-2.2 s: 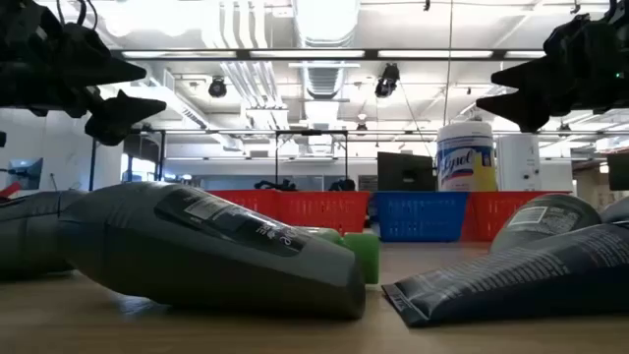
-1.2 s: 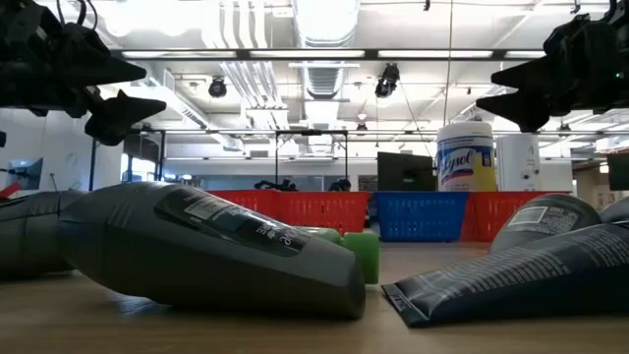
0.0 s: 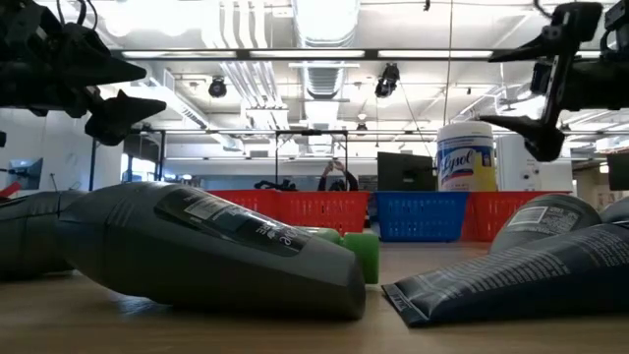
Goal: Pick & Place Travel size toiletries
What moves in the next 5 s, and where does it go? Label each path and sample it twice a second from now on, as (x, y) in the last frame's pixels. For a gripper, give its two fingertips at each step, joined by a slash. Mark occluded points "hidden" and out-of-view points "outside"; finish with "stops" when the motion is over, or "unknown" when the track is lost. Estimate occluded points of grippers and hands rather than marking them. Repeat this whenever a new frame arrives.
small green bottle: hidden hidden hidden hidden hidden hidden hidden (552, 136) (521, 164) hidden hidden
robot's right gripper: (485, 65)/(479, 120) (482, 57)/(477, 111) (480, 76)/(496, 131) (548, 143)/(625, 169) (610, 224)/outside (616, 251)/outside (627, 229)/outside (503, 128)/(524, 135) (479, 170)/(498, 174) (469, 168)/(507, 176) (415, 121)/(454, 149)

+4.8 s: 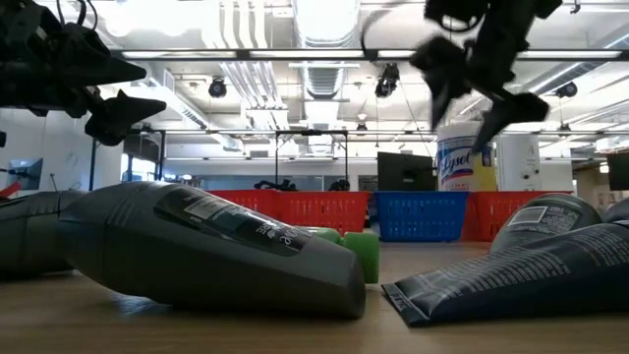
robot's left gripper: (161, 121)/(145, 95) (161, 121)/(145, 94) (166, 80)/(153, 34) (170, 98)/(170, 59) (198, 79)/(201, 37) (247, 93)/(233, 69) (214, 175)/(173, 169) (216, 208)/(166, 214) (207, 254)/(141, 257) (216, 246)/(174, 230) (220, 226)/(203, 207)
robot's right gripper: (428, 129)/(466, 151) (417, 120)/(454, 147) (415, 118)/(451, 143) (397, 99)/(433, 135) (405, 83)/(437, 125) (433, 47)/(464, 92) (456, 83)/(485, 118) (462, 105)/(492, 134) (464, 113)/(491, 137) (466, 118)/(493, 140) (466, 120)/(494, 144)

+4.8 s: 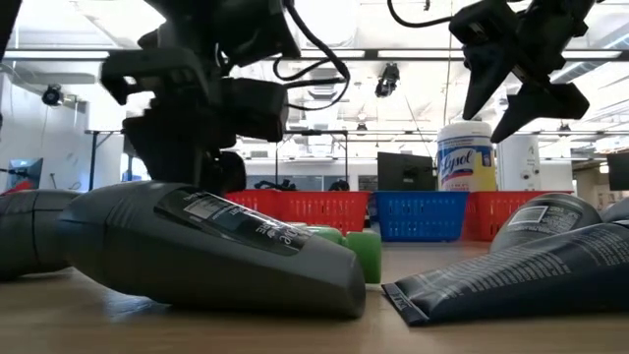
small green bottle: hidden hidden hidden hidden hidden (319, 98) (344, 97) (361, 95) (363, 96) (410, 107) (477, 136)
robot's left gripper: (205, 245)/(185, 229) (253, 205)/(225, 189) (257, 240)/(243, 240) (252, 258)/(229, 265) (239, 253)/(221, 255) (287, 118)/(285, 112) (334, 110)/(334, 107) (344, 116)/(345, 113) (348, 113)/(350, 109) (314, 138)/(311, 137) (283, 159)/(279, 161)
robot's right gripper: (467, 120)/(493, 143) (467, 122)/(496, 147) (472, 130)/(500, 153) (474, 132)/(499, 152) (448, 103)/(473, 133) (406, 56)/(429, 100) (362, 60)/(386, 110) (360, 77)/(383, 118) (365, 86)/(375, 105) (404, 113)/(414, 125) (500, 140)/(514, 146)

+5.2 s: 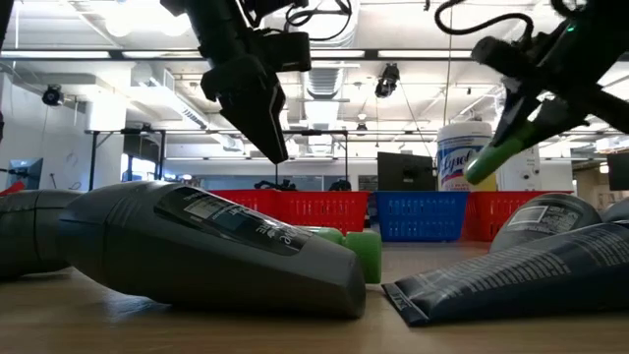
robot's left gripper: (284, 159)/(280, 161) (284, 161)/(280, 163) (277, 164)/(261, 159) (214, 193)/(162, 179) (120, 198)/(109, 191) (62, 226)/(55, 221) (97, 231)/(101, 228) (98, 245)/(100, 248) (220, 136)/(221, 135) (235, 186)/(253, 178) (90, 159)/(58, 138)
robot's right gripper: (495, 144)/(509, 150) (492, 170)/(516, 175) (481, 144)/(523, 156) (512, 122)/(559, 145) (523, 130)/(568, 150) (509, 125)/(558, 148) (506, 127)/(552, 148) (504, 127)/(551, 149) (508, 130)/(551, 149) stops

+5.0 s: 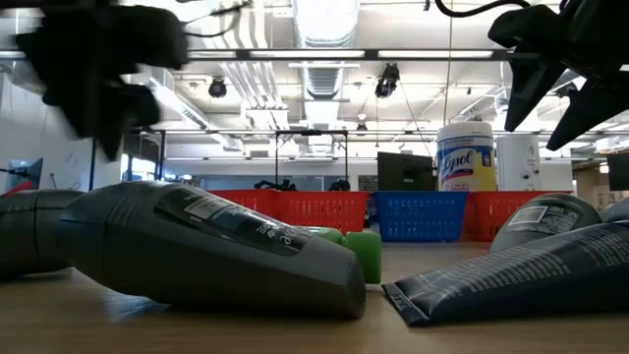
gray razor: hidden hidden hidden hidden (184, 138) (237, 177) hidden hidden hidden hidden hidden
small gray bottle: (623, 220) (623, 220) (623, 220) (623, 220) (623, 220) (623, 220) (623, 220) (623, 220) (623, 220) (619, 215) (584, 177)
gray bottle with barcode label: (545, 231) (545, 231) (545, 231) (545, 231) (545, 231) (545, 231) (545, 231) (545, 231) (545, 231) (533, 232) (528, 233)
robot's left gripper: (104, 157)/(76, 136) outside outside outside (189, 141)/(189, 141) (247, 179)/(248, 178) (254, 163)/(265, 151) (274, 129)/(269, 115) (260, 132)/(255, 118) (227, 166)/(219, 159) (216, 173)/(205, 168)
robot's right gripper: (509, 131)/(550, 149) (509, 131)/(553, 151) (510, 132)/(553, 152) (513, 134)/(551, 151) (515, 137)/(551, 153) (511, 137)/(555, 156) (509, 137)/(556, 158) (531, 143)/(572, 163) (561, 172)/outside (584, 243)/outside (533, 168)/(586, 188)

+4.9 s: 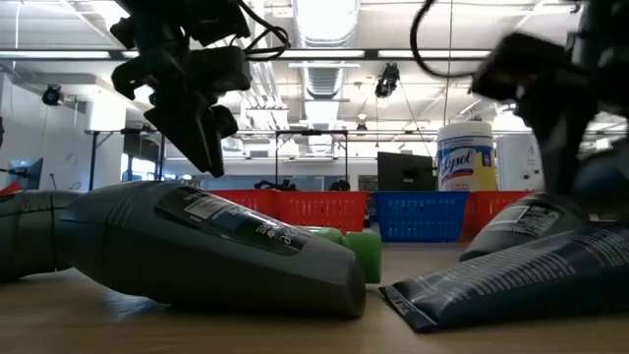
small gray bottle: (605, 184) (447, 132) hidden hidden hidden hidden hidden hidden hidden hidden hidden
robot's left gripper: (219, 174)/(208, 169) (203, 171)/(192, 166) (230, 156)/(218, 152) (254, 191)/(232, 189) (273, 250)/(257, 255) (277, 181)/(276, 180) (241, 163)/(243, 162) (237, 189)/(250, 184) (254, 151)/(249, 141) (230, 150)/(224, 137) (203, 146)/(197, 131)
robot's right gripper: (557, 193)/(616, 211) (421, 138)/(449, 152) (396, 154)/(440, 176) (414, 120)/(464, 148) (430, 120)/(482, 147) (431, 109)/(480, 138) (450, 111)/(499, 134) (465, 97)/(510, 128) (536, 57)/(520, 119) outside/(555, 167) outside/(491, 186)

